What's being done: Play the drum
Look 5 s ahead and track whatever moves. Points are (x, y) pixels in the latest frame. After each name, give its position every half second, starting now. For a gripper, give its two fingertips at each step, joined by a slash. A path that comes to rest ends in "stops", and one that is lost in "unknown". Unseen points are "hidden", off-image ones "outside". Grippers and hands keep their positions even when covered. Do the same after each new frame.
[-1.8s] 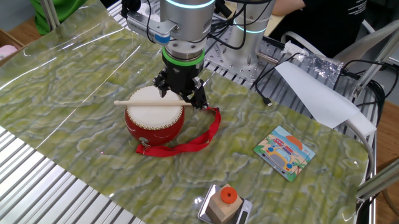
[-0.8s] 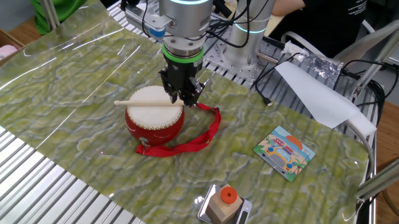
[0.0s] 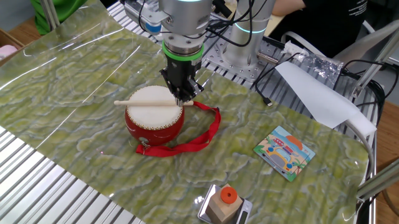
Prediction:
black two-finger gripper: (177, 104)/(181, 106) (177, 101)/(180, 104) (178, 98)/(181, 100) (179, 96)/(181, 98) stops

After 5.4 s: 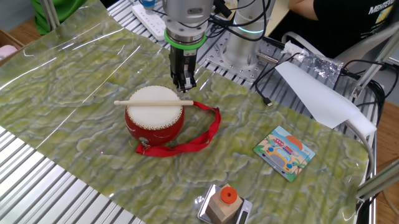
black two-finger gripper: (180, 93)/(182, 96) (180, 93)/(182, 97) (180, 93)/(182, 96) (180, 90)/(181, 93) (181, 85)/(182, 88) (182, 84)/(184, 87) (183, 86)/(185, 89) (184, 89)/(185, 93) (183, 93)/(184, 98) (183, 97)/(184, 101) (182, 99)/(183, 103)

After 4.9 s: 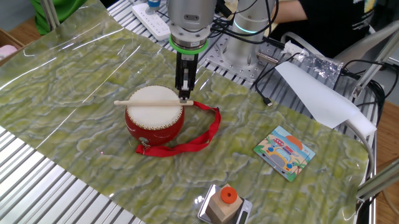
wooden drumstick: (154, 103) (154, 103) (154, 103) (154, 103) (154, 103) (154, 103) (154, 103) (154, 103) (155, 101) (155, 100) (157, 91)

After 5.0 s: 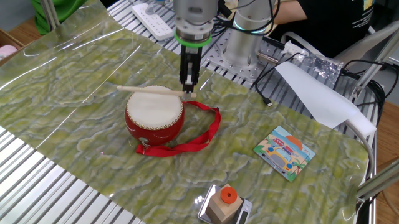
wooden drumstick: (157, 91) (165, 83) (168, 80) (171, 76) stops
black two-finger gripper: (187, 93)/(187, 97) (195, 84)/(195, 88) (197, 80)/(198, 84) (200, 74)/(201, 79) stops

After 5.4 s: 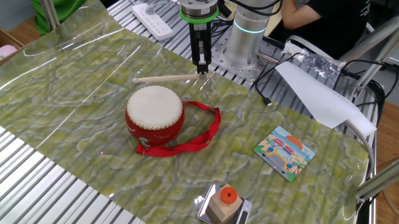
wooden drumstick: (173, 78) (173, 78) (174, 79) (174, 80) (181, 80) (185, 81) (186, 84) (189, 88) (190, 92) (190, 84) (190, 82)
black two-finger gripper: (203, 74)/(203, 78) (203, 74)/(204, 78) (203, 74)/(204, 78) (204, 74)/(204, 78) (210, 74)/(211, 79) (215, 75)/(215, 80) (216, 79)/(216, 83) (218, 82)/(218, 87) (218, 87)/(218, 91) (219, 78)/(219, 83) (219, 77)/(220, 82)

